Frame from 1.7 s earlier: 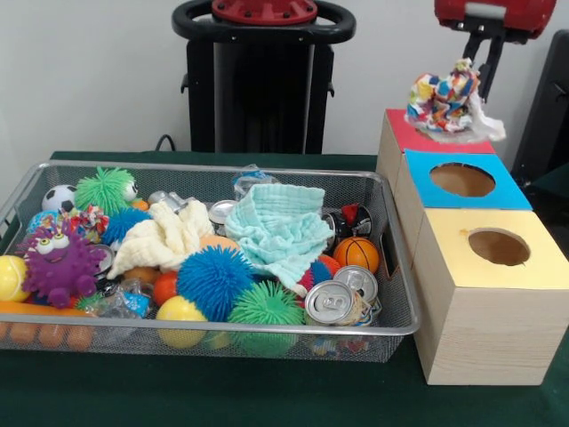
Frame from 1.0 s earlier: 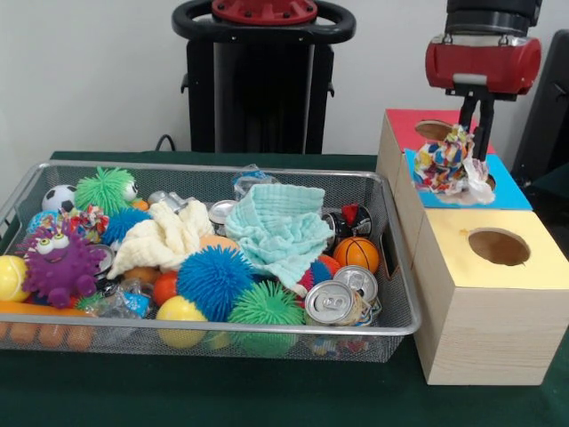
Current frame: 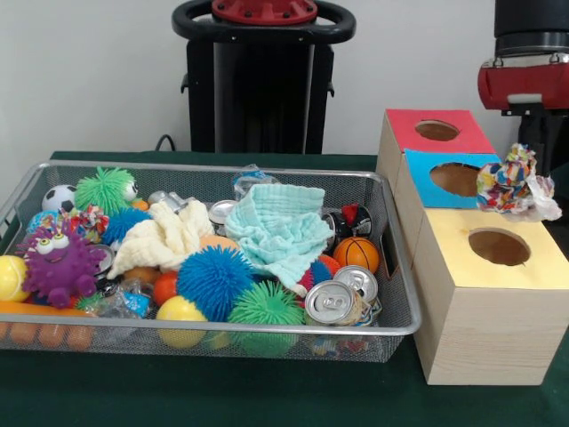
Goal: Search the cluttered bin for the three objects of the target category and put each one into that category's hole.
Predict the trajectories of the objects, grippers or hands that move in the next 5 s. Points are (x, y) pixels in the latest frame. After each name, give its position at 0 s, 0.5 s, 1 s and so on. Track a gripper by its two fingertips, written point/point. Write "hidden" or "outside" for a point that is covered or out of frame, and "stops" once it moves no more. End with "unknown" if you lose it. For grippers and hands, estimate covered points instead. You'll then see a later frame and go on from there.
crumpled multicoloured paper: (515, 186) (502, 208) (490, 233) (489, 245) (500, 244) stops
gripper: (523, 174)/(523, 174) (517, 190)/(517, 190) (496, 225)/(496, 225) (491, 244)/(491, 244) (503, 249)/(503, 249) (504, 261)/(504, 261) (503, 274)/(503, 274) (503, 274)/(503, 274) (507, 275)/(495, 273) (507, 275)/(495, 273) (506, 252)/(493, 249)

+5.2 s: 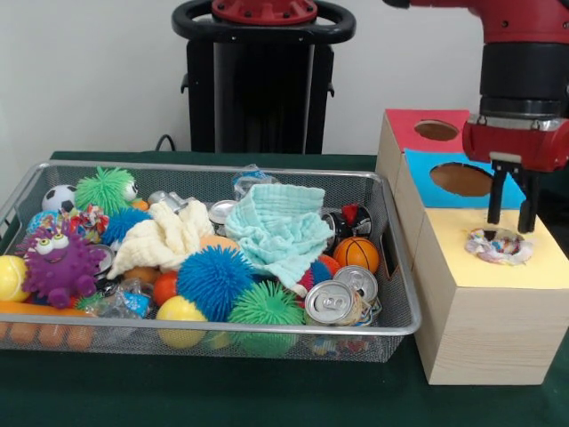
gripper: (510, 229)/(494, 226) (497, 187)/(470, 178) (496, 182)/(462, 172) (424, 179)/(391, 167) (388, 189)/(353, 179) (372, 201)/(335, 190) (329, 202)/(291, 192) (199, 186)/(164, 177) (194, 182)/(161, 174) (237, 197)/(202, 192) (217, 206)/(182, 203)

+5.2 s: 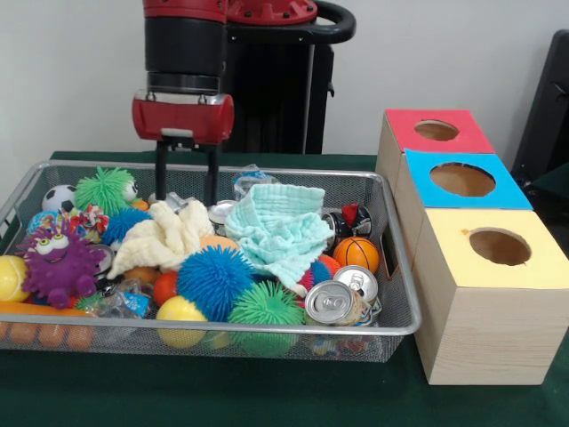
gripper: (200, 203)/(165, 200) (175, 189)/(135, 186) (181, 194)/(141, 191) (140, 199)/(100, 195) (102, 197)/(63, 192) (113, 214)/(76, 211) (140, 231)/(105, 230) (138, 235)/(104, 234) (129, 233)/(95, 232) (128, 230)/(93, 230) (109, 223)/(75, 223)

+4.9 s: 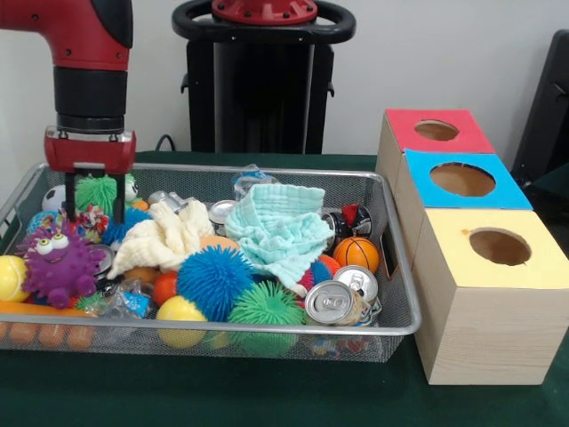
crumpled multicoloured paper: (85, 224) (86, 223) (87, 225) (87, 225) (69, 206) (83, 154) (131, 135) (198, 125) (269, 105) (335, 85) (393, 85)
gripper: (111, 224)/(77, 224) (105, 222)/(73, 223) (97, 226)/(97, 226) (93, 225)/(93, 225) (64, 187)/(64, 187) (67, 130)/(67, 130) (119, 108)/(119, 108) (189, 102)/(189, 102) (270, 76)/(270, 76) (333, 53)/(333, 53) (398, 55)/(398, 55)

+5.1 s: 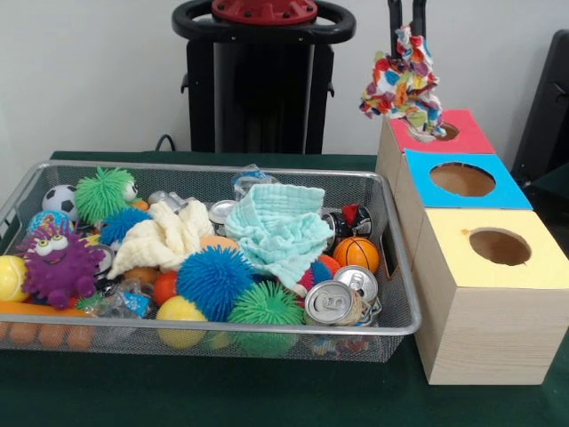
crumpled multicoloured paper: (405, 85) (420, 105) (422, 118) (431, 126) (446, 123) (449, 123) (441, 145) (452, 165) (473, 182) (481, 206) (481, 222)
gripper: (407, 58)/(407, 58) (419, 79)/(419, 79) (420, 95)/(420, 95) (425, 99)/(425, 99) (451, 92)/(451, 92) (449, 87)/(449, 87) (439, 113)/(439, 113) (447, 131)/(447, 131) (467, 144)/(467, 144) (474, 177)/(474, 177) (476, 198)/(476, 198)

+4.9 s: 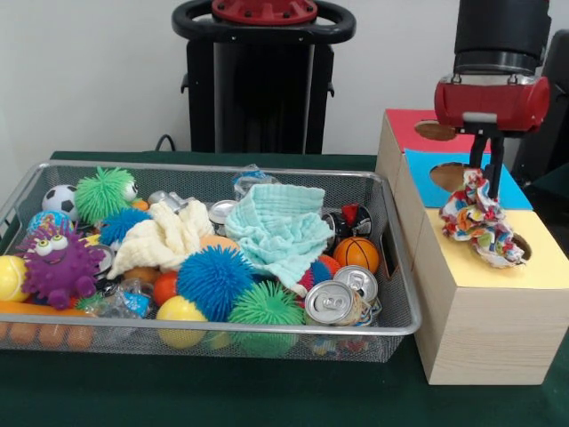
crumpled multicoloured paper: (480, 221) (486, 227) (498, 228) (496, 236) (494, 242) (493, 243) (490, 240) (487, 238) (487, 240) (488, 243) (490, 245)
gripper: (474, 195)/(474, 195) (489, 214)/(489, 214) (509, 228)/(509, 228) (511, 251)/(511, 251) (512, 257)/(512, 257) (511, 257)/(511, 257) (488, 245)/(488, 245) (483, 237)/(483, 237) (478, 246)/(478, 246) (474, 270)/(474, 270) (473, 283)/(473, 283)

